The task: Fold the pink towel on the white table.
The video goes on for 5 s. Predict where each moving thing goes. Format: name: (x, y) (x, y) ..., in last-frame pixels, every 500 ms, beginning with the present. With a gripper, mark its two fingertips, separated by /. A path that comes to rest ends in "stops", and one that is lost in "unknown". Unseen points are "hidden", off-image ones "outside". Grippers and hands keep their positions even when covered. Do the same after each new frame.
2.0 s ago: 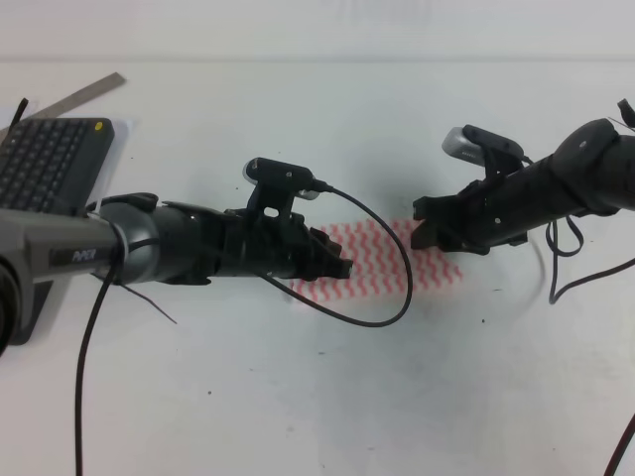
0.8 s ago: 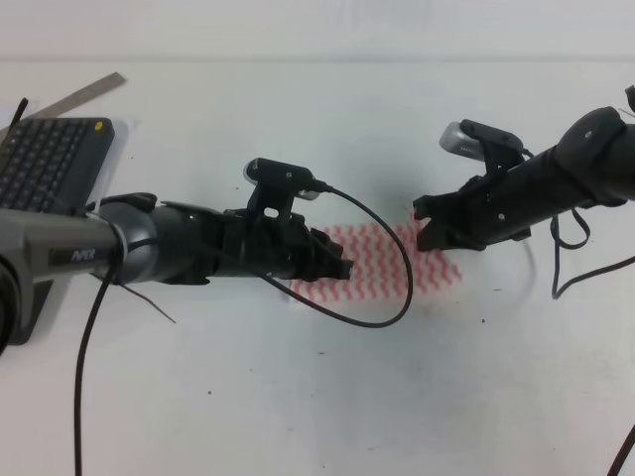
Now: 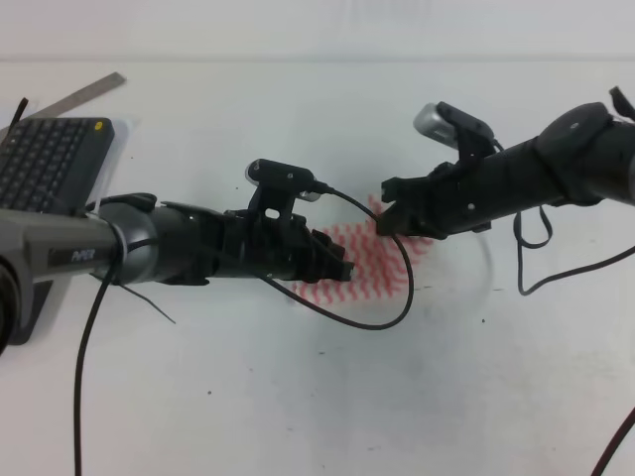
pink zigzag towel: (359, 258) (357, 259) (354, 260) (350, 261) (347, 262) (346, 261) (342, 261) (337, 262) (336, 264) stops
robot's left gripper: (338, 261)/(339, 261) (343, 247)/(344, 248) (335, 258)/(336, 259) (322, 267)/(323, 268) (322, 267)/(323, 268) (320, 261)/(321, 262) (317, 279)/(318, 280) (317, 282)/(318, 283) (318, 282)/(319, 283) (315, 270)/(316, 270) (288, 230)/(290, 231)
robot's right gripper: (388, 229)/(388, 229) (376, 226)/(376, 226) (376, 225)/(376, 225) (372, 228)/(372, 228) (356, 227)/(356, 227) (355, 227)/(356, 227) (354, 228)/(354, 228) (342, 233)/(342, 233) (336, 238)/(336, 238) (336, 249)/(336, 249) (336, 246)/(336, 246)

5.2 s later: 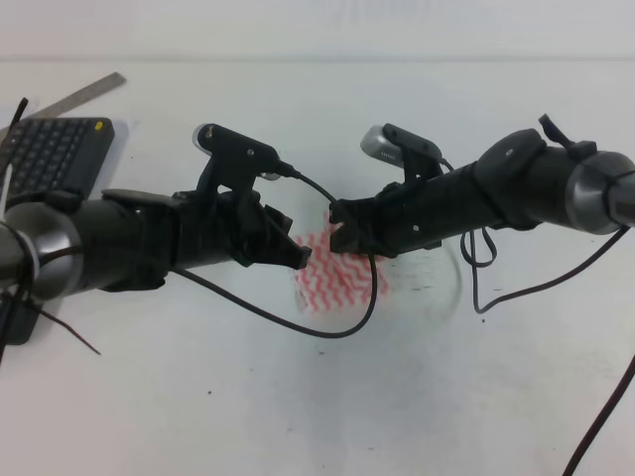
robot's left gripper: (283, 225)/(284, 225) (282, 224)/(284, 224) (282, 224)/(284, 225) (282, 224)/(283, 224) (278, 222)/(279, 222) (275, 219)/(276, 220) (292, 222)/(293, 223) (293, 231)/(294, 231) (293, 227)/(294, 227) (318, 236)/(319, 236) (300, 248)/(301, 248)
robot's right gripper: (335, 247)/(336, 247) (330, 241)/(331, 241) (325, 238)/(326, 238) (321, 238)/(324, 239) (320, 247)/(323, 248) (322, 277)/(323, 278) (321, 285)/(321, 285) (324, 274)/(324, 274) (331, 271)/(331, 271) (345, 274)/(345, 274) (349, 276)/(349, 276)

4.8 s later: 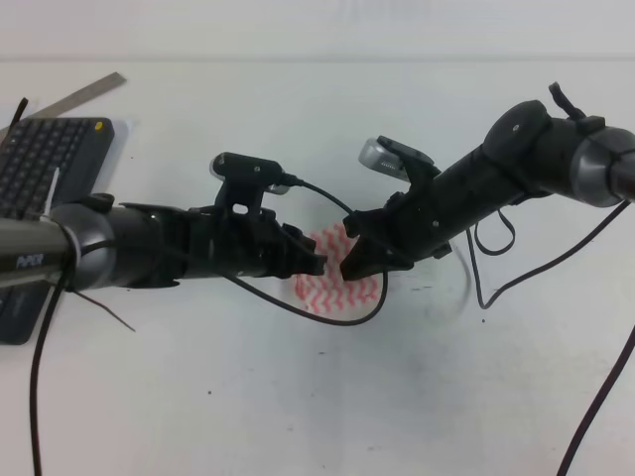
robot's left gripper: (308, 245)/(309, 246) (298, 240)/(299, 241) (283, 212)/(284, 212) (312, 230)/(313, 230) (339, 261)/(340, 261) (344, 276)/(345, 277) (331, 286)/(331, 286) (311, 234)/(311, 234) (305, 245)/(305, 245) (305, 243)/(305, 243) (297, 228)/(297, 228)
robot's right gripper: (348, 275)/(348, 275) (348, 276)/(348, 276) (346, 273)/(346, 273) (352, 278)/(353, 278) (365, 283)/(366, 283) (368, 264)/(368, 264) (368, 256)/(369, 256) (365, 248)/(365, 248) (356, 257)/(356, 257) (352, 269)/(352, 269) (357, 278)/(357, 278)

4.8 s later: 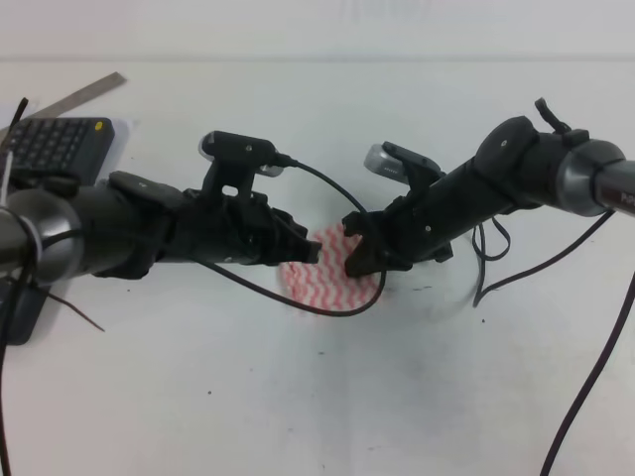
pink zigzag towel: (330, 271) (334, 274) (335, 275) (336, 276) (339, 277) (342, 277) (346, 278) (350, 278) stops
robot's left gripper: (300, 234)/(300, 234) (296, 225)/(296, 226) (297, 226)/(297, 226) (298, 226)/(298, 226) (299, 227)/(299, 227) (300, 227)/(300, 227) (302, 228)/(302, 228) (290, 198)/(290, 198) (197, 159)/(197, 159) (28, 197)/(28, 197) outside
robot's right gripper: (354, 277)/(354, 277) (369, 279)/(369, 279) (373, 255)/(373, 255) (363, 245)/(363, 245) (360, 255)/(360, 255) (365, 265)/(365, 265) (376, 262)/(376, 262) (387, 216)/(387, 216) (448, 151)/(448, 151) (564, 191)/(565, 191) outside

